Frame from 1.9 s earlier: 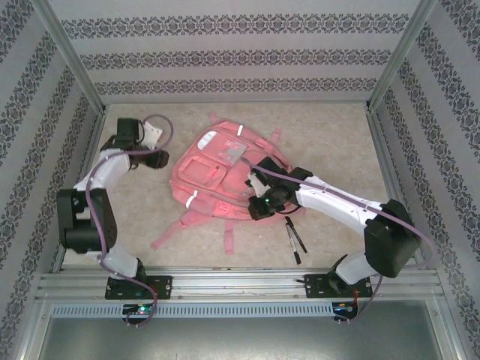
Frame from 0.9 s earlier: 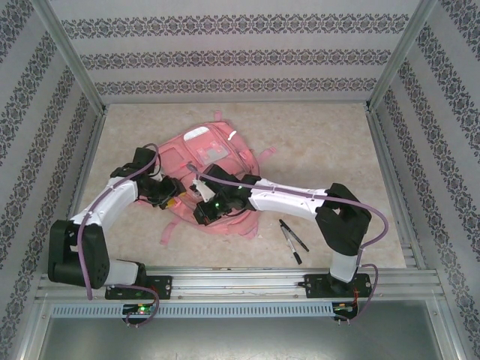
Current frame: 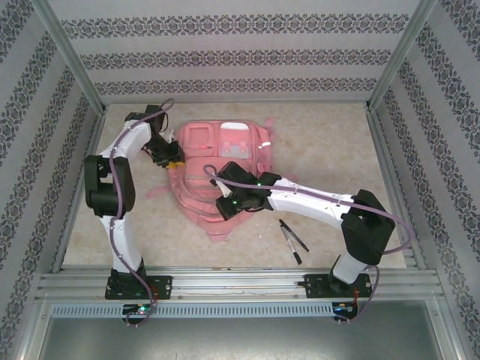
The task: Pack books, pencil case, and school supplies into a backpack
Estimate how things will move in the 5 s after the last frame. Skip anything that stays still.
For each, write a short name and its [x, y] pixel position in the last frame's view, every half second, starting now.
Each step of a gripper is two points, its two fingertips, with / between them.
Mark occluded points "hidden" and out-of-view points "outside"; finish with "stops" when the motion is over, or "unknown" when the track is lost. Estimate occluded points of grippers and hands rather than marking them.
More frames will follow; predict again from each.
pink backpack: [221, 173] [222, 177] [223, 179] [223, 179] [224, 179] [234, 177] [229, 175] [226, 176] [225, 178] stops
robot's left gripper: [181, 164]/[186, 162] [170, 191]/[180, 186] [185, 207]/[194, 201] [185, 209]/[193, 203] [186, 207]/[186, 207] [167, 176]/[167, 176] [189, 194]/[198, 189] [190, 205]/[202, 196] [187, 204]/[198, 194] [191, 206]/[201, 196] [189, 212]/[202, 200]
robot's right gripper: [217, 208]/[217, 208] [199, 219]/[199, 219] [198, 224]/[199, 224] [193, 229]/[199, 228] [204, 225]/[204, 225] [245, 219]/[245, 219] [219, 199]/[219, 199] [211, 202]/[211, 202] [206, 208]/[206, 208] [202, 212]/[202, 212] [201, 212]/[201, 212]

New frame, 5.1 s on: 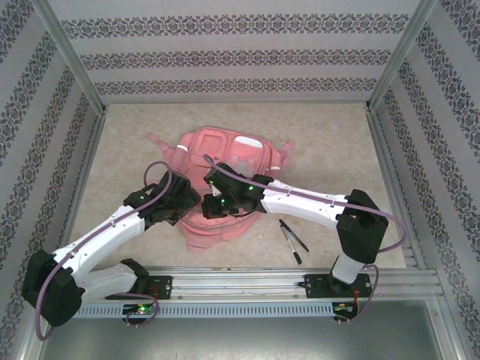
robot's left gripper: [186, 213]/[199, 200] [194, 211]/[202, 202] [193, 203]/[193, 203] [187, 196]/[188, 195] [186, 188]/[187, 187] [190, 192]/[201, 190] [218, 204]/[230, 215] [220, 206]/[228, 215] [225, 202]/[225, 202] [217, 200]/[227, 211] [207, 199]/[214, 215]
robot's right gripper: [201, 212]/[201, 212] [195, 215]/[195, 215] [204, 222]/[204, 222] [238, 223]/[238, 223] [260, 192]/[260, 192] [261, 192]/[272, 191] [274, 200]/[286, 201] [271, 201]/[282, 202] [251, 203]/[260, 197] [241, 210]/[243, 197] [241, 203]/[243, 188]

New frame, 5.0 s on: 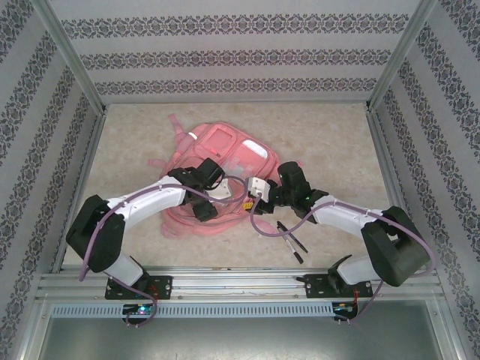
robot's left gripper: [207, 199]/[214, 214] [218, 202]/[218, 202] [220, 203]/[220, 203] [222, 204]/[222, 204] [223, 204]/[223, 204] [223, 204]/[223, 204] [224, 205]/[224, 205] [229, 205]/[229, 205] [230, 201]/[232, 203] [218, 210]/[228, 210] [215, 224]/[226, 220]
robot's right gripper: [241, 203]/[243, 188] [237, 207]/[237, 193] [235, 196]/[237, 184] [235, 201]/[238, 189] [236, 203]/[239, 189] [234, 202]/[238, 189] [237, 204]/[237, 204] [229, 214]/[229, 214] [221, 218]/[227, 214] [243, 203]/[266, 187] [240, 208]/[239, 189]

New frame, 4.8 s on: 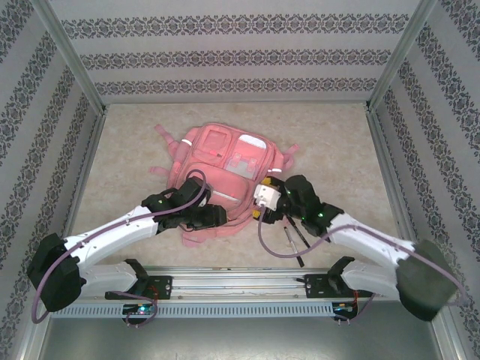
pink backpack: [224, 179] [224, 179] [223, 178] [224, 179] [225, 180] [227, 182] [229, 184] [228, 186] [227, 187] [227, 190] [226, 191]
robot's left gripper: [217, 224]/[228, 222] [212, 223]/[223, 218] [214, 224]/[225, 219] [220, 211]/[230, 207] [221, 207]/[221, 207] [217, 211]/[217, 211] [216, 207]/[216, 207] [196, 206]/[196, 206] [219, 213]/[219, 213] [196, 200]/[196, 200] [193, 196]/[193, 196]
robot's right gripper: [251, 208]/[259, 184] [235, 209]/[232, 193] [228, 200]/[228, 200] [227, 196]/[227, 196] [230, 193]/[230, 193] [238, 204]/[239, 187] [227, 201]/[227, 201] [236, 190]/[236, 177] [220, 200]/[220, 192] [220, 193]/[220, 192] [223, 193]/[223, 191]

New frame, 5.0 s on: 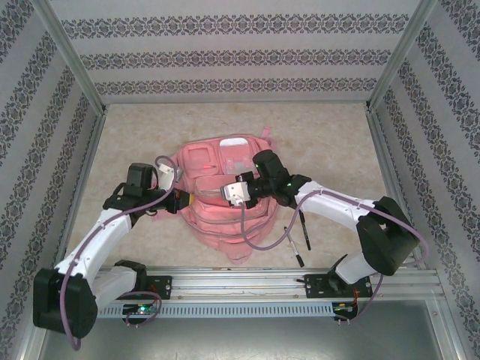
pink backpack: [226, 191] [233, 189] [233, 192] [234, 195] [234, 197] [236, 196] stops
white marker with black cap: [294, 247] [294, 247] [294, 247] [294, 247] [294, 247] [294, 247] [291, 245] [283, 241] [277, 237] hidden hidden
robot's left gripper: [193, 197]/[193, 197] [196, 192]/[198, 194] [176, 180]/[185, 186] [194, 179]/[202, 194] [231, 211]/[230, 237] [229, 211]/[230, 212] [225, 195]/[226, 196] [220, 189]/[221, 190] [220, 187]/[221, 187] [222, 190]/[222, 190] [221, 192]/[222, 192]
robot's right gripper: [223, 193]/[222, 191] [226, 195]/[226, 194] [229, 206]/[229, 204] [224, 199]/[237, 174] [306, 195]/[325, 210] [303, 221]/[316, 231] [286, 234]/[300, 237] [291, 242]/[292, 242] [267, 229]/[267, 229] [235, 193]/[236, 197] [261, 192]/[264, 208]

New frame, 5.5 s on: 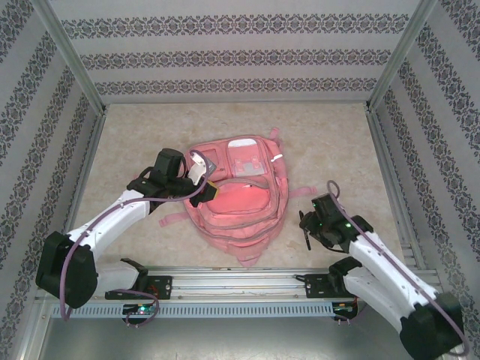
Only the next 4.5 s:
pink backpack: [236, 193] [236, 193] [236, 193] [236, 192] [236, 192] [236, 192] [227, 193] [227, 193] [229, 192] [234, 192]
black pen: [305, 230] [311, 230] [278, 216] [239, 202] hidden hidden hidden hidden hidden hidden
robot's left gripper: [221, 191]/[221, 191] [221, 192]/[222, 192] [223, 190]/[223, 190] [224, 193]/[224, 193] [221, 189]/[226, 195] [218, 173]/[230, 180] [209, 196]/[221, 199] [224, 205]/[230, 221] [235, 207]/[233, 222] [244, 217]/[244, 217]
robot's right gripper: [303, 222]/[315, 230] [306, 235]/[307, 235] [270, 219]/[270, 219] [226, 192]/[230, 200] [241, 195]/[251, 203] [270, 213]/[281, 221] [268, 200]/[270, 201] [273, 162]/[283, 168] [273, 214]/[285, 219] [247, 229]/[258, 228]

